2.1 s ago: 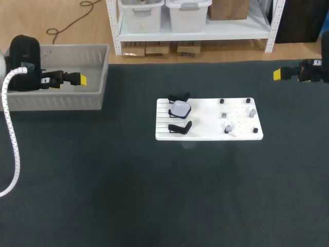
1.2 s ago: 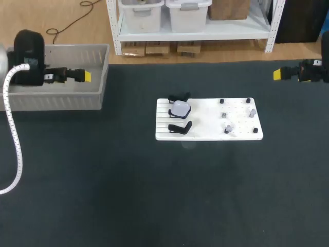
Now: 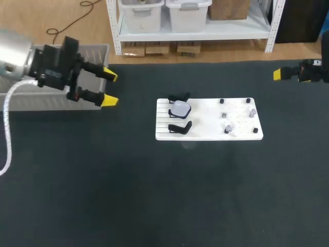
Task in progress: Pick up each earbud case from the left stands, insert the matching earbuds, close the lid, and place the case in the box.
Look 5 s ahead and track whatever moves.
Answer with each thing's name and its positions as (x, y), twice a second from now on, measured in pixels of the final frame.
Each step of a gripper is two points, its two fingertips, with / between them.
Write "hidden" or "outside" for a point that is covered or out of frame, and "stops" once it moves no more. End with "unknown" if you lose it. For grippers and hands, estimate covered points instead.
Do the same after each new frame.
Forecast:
robot's left gripper: (116, 79)/(117, 101) (139, 91)/(134, 111) (153, 100)/(147, 119) (162, 102)/(156, 120) (169, 102)/(166, 117) (174, 106)/(172, 115) (177, 105)/(175, 112) (178, 106)/(177, 114) (179, 107)/(178, 114) stops

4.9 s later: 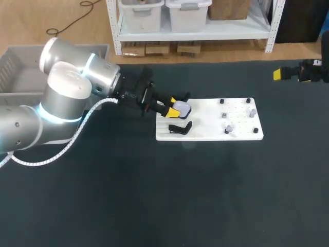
lavender earbud case: (181, 109) (174, 91) (164, 83) (161, 85) (165, 87) (166, 88) (167, 90) stops
robot's left gripper: (180, 108)/(179, 113) (174, 90)/(172, 95) (165, 83)/(163, 88) (162, 84)/(160, 90) (165, 86)/(164, 92) (166, 88)/(165, 94) (167, 91)/(166, 96) stops
robot's right gripper: (276, 77)/(299, 79) (276, 77)/(299, 79) (276, 77)/(299, 79) (276, 77)/(299, 79) (259, 81)/(281, 79) (233, 96)/(254, 90) (204, 100)/(226, 91) (183, 104)/(207, 93) (171, 101)/(195, 91) (169, 98)/(192, 89) (170, 96)/(193, 87)

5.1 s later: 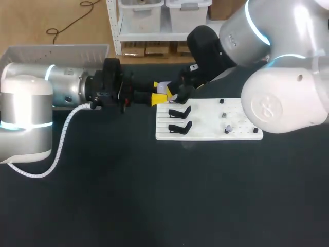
robot's right gripper: (170, 94)/(194, 86) (176, 76)/(200, 68) (210, 77)/(237, 66) (240, 96)/(266, 80) (247, 113)/(270, 96) (245, 115)/(263, 105) (249, 114)/(261, 109) (247, 115)/(259, 110) (248, 115)/(259, 110) (250, 116)/(259, 112) (251, 116)/(259, 112)

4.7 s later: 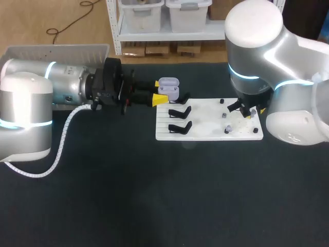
lavender earbud: (253, 113) (253, 113) (254, 113) (250, 107) (240, 100) (215, 89) (207, 86) (199, 82) (192, 79) (188, 82) (183, 84)
robot's left gripper: (168, 90)/(167, 97) (168, 90)/(167, 97) (168, 90)/(167, 97) (168, 90)/(167, 97) (168, 90)/(167, 97) (168, 90)/(167, 97) (168, 90)/(167, 97) (168, 90)/(167, 97) (170, 92)/(169, 98) (172, 93)/(171, 99) (174, 93)/(173, 100)
robot's right gripper: (251, 116)/(259, 112) (252, 116)/(259, 112) (253, 115)/(258, 112) (252, 112)/(258, 110) (238, 104)/(244, 101) (215, 93)/(222, 91) (214, 90)/(221, 89) (196, 83)/(203, 84) (192, 81)/(199, 81) (187, 87)/(194, 87) (182, 86)/(188, 87)

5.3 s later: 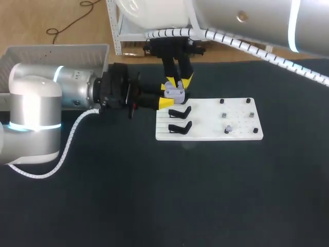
lavender earbud: (180, 85) (178, 88) (177, 88) (177, 89) (178, 91) stops
robot's right gripper: (180, 87)/(186, 88) (178, 91)/(184, 91) (177, 89)/(182, 90) (178, 90)/(184, 91) (173, 89)/(183, 90) (170, 78)/(203, 82) (202, 99)/(230, 102) (224, 115)/(244, 119) (222, 124)/(238, 129) (224, 130)/(240, 134) (227, 130)/(240, 133)

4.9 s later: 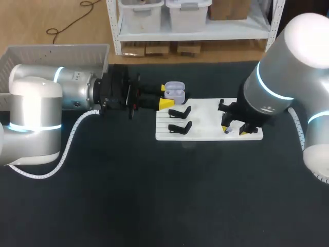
lavender earbud: (229, 129) (229, 129) (229, 129) (229, 129) (230, 127) (228, 113) (211, 92) (198, 83) (188, 83) (180, 84) (173, 85)
robot's right gripper: (226, 129)/(240, 133) (226, 130)/(238, 133) (226, 130)/(236, 133) (227, 129)/(233, 131) (228, 128)/(233, 130) (229, 112)/(235, 114) (209, 87)/(216, 88) (191, 85)/(197, 85) (185, 81)/(192, 80) (177, 84)/(183, 83) (170, 86)/(176, 85)

